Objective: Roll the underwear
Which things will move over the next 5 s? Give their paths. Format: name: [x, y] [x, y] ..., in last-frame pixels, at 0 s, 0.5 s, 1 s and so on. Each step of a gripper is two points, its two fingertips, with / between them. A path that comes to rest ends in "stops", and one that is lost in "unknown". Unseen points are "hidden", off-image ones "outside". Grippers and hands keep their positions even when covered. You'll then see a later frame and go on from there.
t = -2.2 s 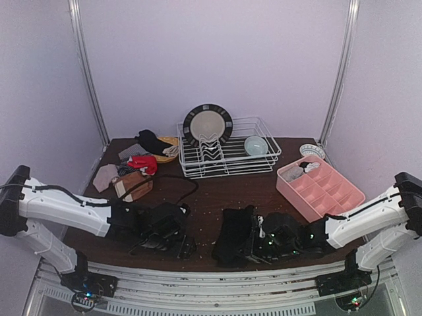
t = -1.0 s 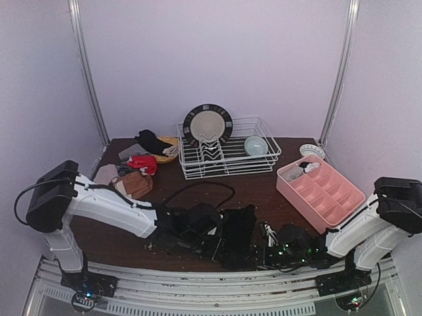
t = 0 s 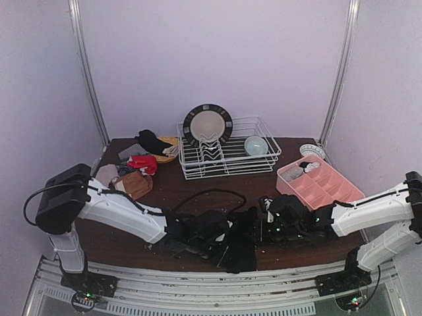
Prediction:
black underwear: [241, 240] [242, 241] [242, 240] [244, 241] [246, 244] [239, 250] [240, 246] [241, 246] stops
left gripper: [232, 267]/[237, 258] [218, 271]/[224, 260] [190, 266]/[197, 254] [176, 265]/[182, 253] [175, 267]/[181, 254] [185, 267]/[191, 251] [211, 268]/[211, 232] [231, 271]/[231, 239] [241, 271]/[242, 249] [244, 270]/[246, 257] [247, 269]/[248, 260]
right gripper: [245, 240]/[247, 225] [243, 249]/[248, 244] [236, 271]/[250, 279] [234, 284]/[254, 291] [237, 282]/[257, 288] [232, 263]/[245, 270] [240, 256]/[248, 262] [242, 257]/[250, 264] [243, 257]/[251, 264] [247, 255]/[252, 257] [252, 250]/[255, 245]

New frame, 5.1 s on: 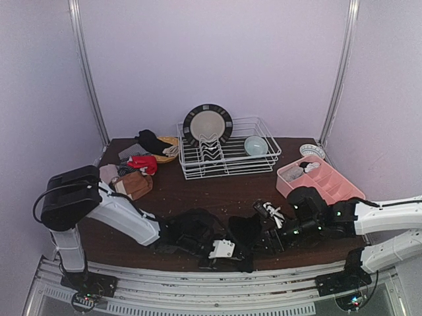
left gripper: [248, 269]/[249, 261] [241, 273]/[247, 269] [233, 258]/[248, 248] [234, 251]/[249, 240] [236, 245]/[249, 231] [236, 239]/[247, 222] [226, 255]/[235, 231] [228, 268]/[232, 244] [247, 266]/[246, 251] [257, 269]/[255, 255] [250, 265]/[252, 255]
right gripper: [253, 249]/[255, 241] [254, 249]/[256, 243] [247, 260]/[250, 255] [244, 256]/[249, 256] [241, 252]/[248, 257] [241, 249]/[247, 255] [242, 248]/[247, 254] [244, 248]/[248, 255] [245, 248]/[249, 254] [247, 248]/[251, 254] [252, 244]/[255, 250]

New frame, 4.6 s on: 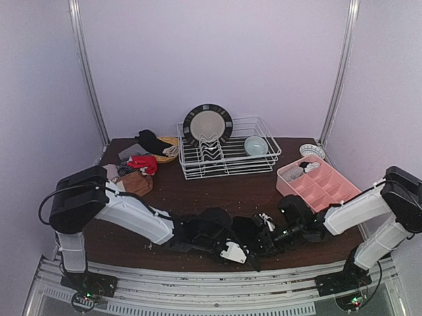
black underwear: [245, 236] [240, 239] [233, 253] [235, 250] [235, 248] [236, 249] [236, 249] [236, 247] [236, 245] stops
left gripper: [259, 271]/[256, 255] [247, 263]/[251, 255] [232, 268]/[243, 265] [233, 262]/[245, 257] [233, 260]/[249, 252] [233, 259]/[250, 251] [233, 259]/[250, 251] [233, 257]/[249, 246] [224, 252]/[238, 242] [202, 247]/[214, 241] [218, 271]/[228, 249]
right gripper: [249, 248]/[253, 254] [253, 243]/[256, 248] [257, 251]/[260, 256] [251, 259]/[256, 266] [247, 255]/[251, 262] [239, 263]/[256, 274] [239, 265]/[256, 275] [241, 261]/[255, 270] [242, 258]/[252, 265] [244, 256]/[250, 263] [244, 256]/[250, 262]

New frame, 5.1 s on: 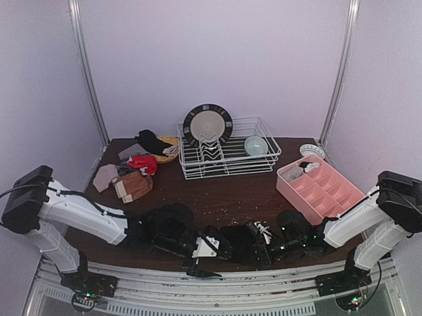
black underwear: [237, 244] [239, 244] [239, 245] [239, 241] [239, 241] [238, 242] [237, 243] [234, 242] [232, 241] stops
left gripper: [222, 276]/[231, 250] [243, 262]/[246, 249] [240, 258]/[249, 247] [236, 251]/[247, 245] [235, 250]/[248, 242] [234, 251]/[248, 241] [233, 251]/[247, 240] [220, 242]/[233, 233] [200, 227]/[210, 221] [167, 209]/[180, 190] [219, 263]/[222, 237]
right gripper: [244, 255]/[250, 262] [245, 256]/[251, 262] [246, 260]/[253, 266] [254, 254]/[258, 260] [247, 253]/[259, 264] [239, 253]/[257, 265] [236, 251]/[254, 262] [235, 250]/[250, 260] [233, 248]/[245, 258] [235, 244]/[243, 252] [234, 239]/[240, 247]

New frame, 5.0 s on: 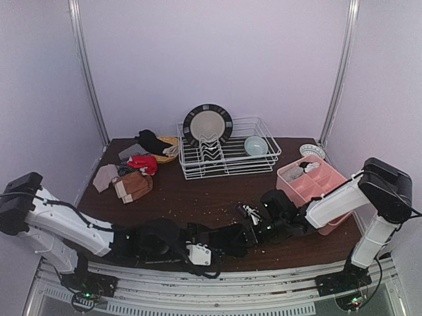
black underwear: [229, 240] [229, 240] [230, 242] [232, 243] [232, 245] [232, 248] [231, 250] [231, 250] [230, 250] [232, 251] [239, 256]
left gripper: [221, 265]/[224, 239] [236, 263]/[236, 245] [236, 258]/[239, 245] [235, 254]/[243, 245] [232, 256]/[241, 247] [228, 257]/[240, 250] [226, 258]/[239, 251] [226, 256]/[239, 249] [225, 255]/[239, 249] [222, 250]/[234, 245] [211, 234]/[219, 232]
right gripper: [234, 239]/[240, 247] [235, 240]/[241, 248] [242, 242]/[246, 249] [248, 244]/[252, 250] [243, 250]/[254, 258] [237, 256]/[256, 265] [231, 261]/[256, 271] [227, 264]/[250, 272] [228, 262]/[251, 271] [231, 261]/[253, 271] [241, 264]/[260, 273]

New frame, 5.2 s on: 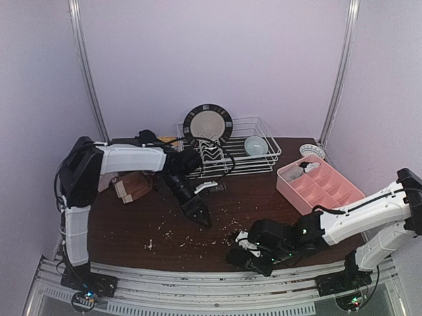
black underwear: [243, 259] [275, 208] [311, 174] [315, 178] [308, 182] [303, 183] [300, 183] [300, 184] stops
left gripper: [206, 226]/[211, 225] [170, 198]/[177, 189] [140, 194]/[145, 181] [134, 198]/[139, 188] [133, 202]/[137, 192] [134, 204]/[138, 195] [134, 208]/[138, 198] [135, 210]/[139, 201] [136, 211]/[139, 202] [137, 212]/[140, 203] [138, 213]/[141, 205]
right gripper: [246, 265]/[264, 275] [273, 219]/[283, 226] [307, 187]/[313, 188] [310, 189]/[318, 189] [302, 192]/[312, 192] [298, 190]/[309, 192] [296, 189]/[305, 193] [296, 190]/[305, 195] [297, 191]/[307, 197] [298, 186]/[312, 194] [299, 182]/[313, 190]

